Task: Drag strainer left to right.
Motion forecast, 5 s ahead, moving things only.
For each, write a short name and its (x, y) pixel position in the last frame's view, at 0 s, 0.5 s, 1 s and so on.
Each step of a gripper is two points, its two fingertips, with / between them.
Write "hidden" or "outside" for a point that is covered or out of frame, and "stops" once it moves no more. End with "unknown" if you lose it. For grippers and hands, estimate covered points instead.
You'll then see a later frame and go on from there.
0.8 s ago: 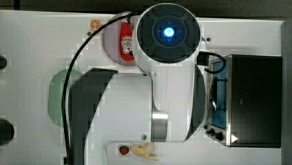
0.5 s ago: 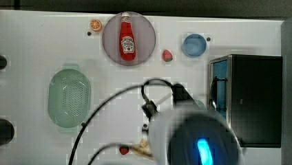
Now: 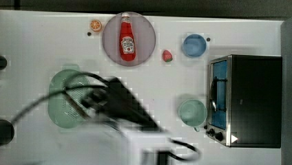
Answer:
green oval strainer: (69, 98) (69, 98) (69, 98) (69, 98) (69, 98) (70, 99) (73, 101) (86, 101) (102, 101) (116, 101) (133, 101)
gripper: (129, 127)/(104, 97) (65, 118)/(51, 94) (46, 127)/(40, 104) (62, 115)/(62, 95) (82, 108)/(83, 89) (81, 108)/(81, 89) (87, 111)/(88, 93) (100, 108)/(101, 89) (115, 109)/(116, 91) (129, 104)/(129, 85) (145, 104)/(144, 85)

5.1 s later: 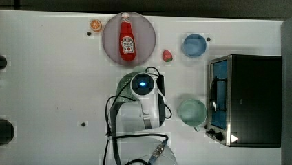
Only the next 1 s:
green oval strainer: (136, 101) (150, 102) (158, 103)
gripper: (148, 105)/(148, 87) (161, 106)/(161, 87) (172, 106)/(172, 87)

